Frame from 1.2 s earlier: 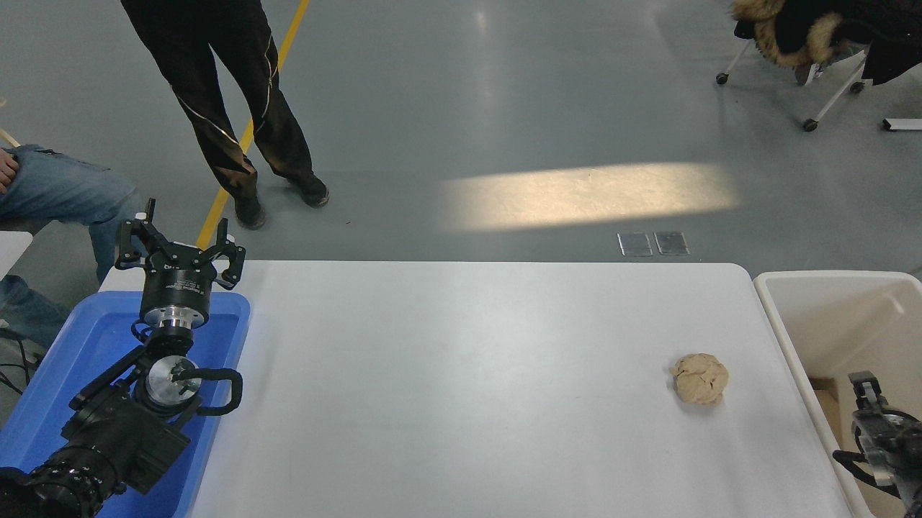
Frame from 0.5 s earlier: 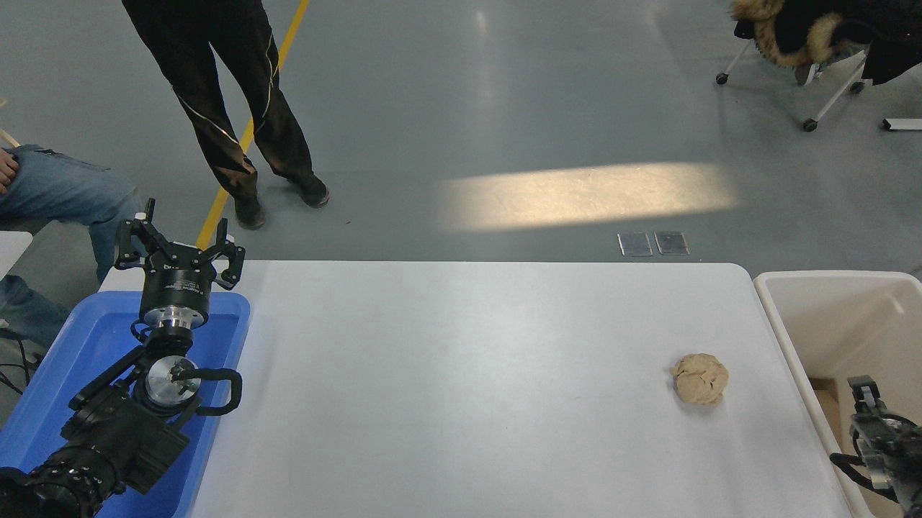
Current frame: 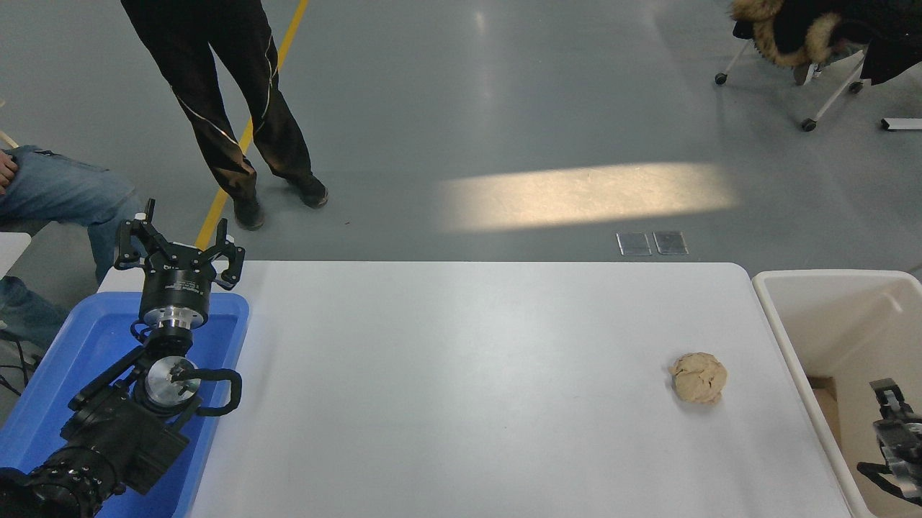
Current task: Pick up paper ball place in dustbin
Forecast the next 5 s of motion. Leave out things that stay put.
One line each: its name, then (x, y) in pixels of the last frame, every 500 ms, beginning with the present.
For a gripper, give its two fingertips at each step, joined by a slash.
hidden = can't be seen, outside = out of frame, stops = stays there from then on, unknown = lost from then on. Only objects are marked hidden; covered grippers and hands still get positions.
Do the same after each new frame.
right gripper: (876, 386)/(860, 466) (850, 330)/(889, 395) (763, 269)/(835, 307) (703, 237)/(793, 272) (667, 196)/(764, 235) (723, 250)/(802, 290) (724, 324)/(781, 376) (696, 351)/(743, 403) (680, 353)/(722, 402) (672, 358)/(707, 395) (681, 359)/(707, 379)

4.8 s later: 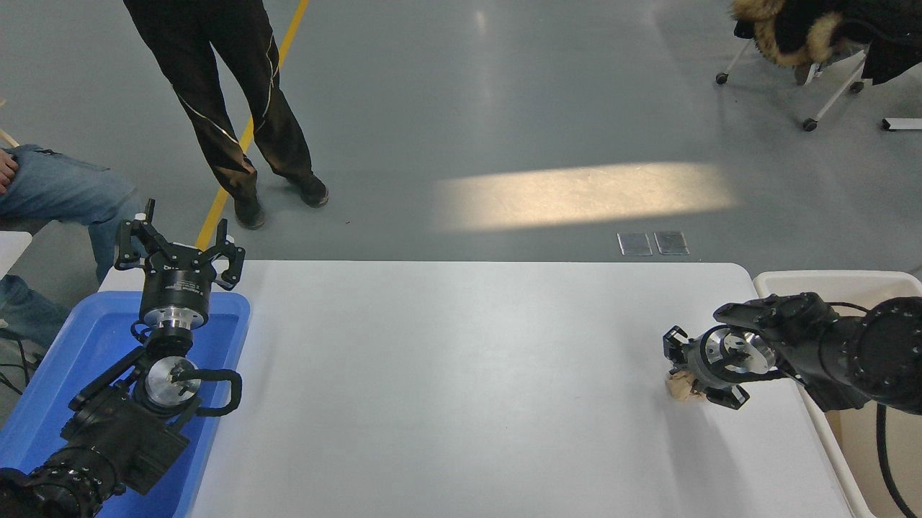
crumpled brown paper ball: (690, 378) (710, 354) (733, 282) (767, 264) (864, 293) (895, 365) (905, 409) (886, 430) hidden hidden hidden
right gripper: (673, 368)/(696, 390) (691, 347)/(721, 363) (713, 281)/(757, 287) (744, 265)/(797, 271) (841, 283)/(883, 297) (879, 352)/(906, 374) (888, 385)/(898, 428) (879, 382)/(895, 440) (866, 360)/(910, 421) (808, 308)/(872, 360) (729, 275)/(811, 315)

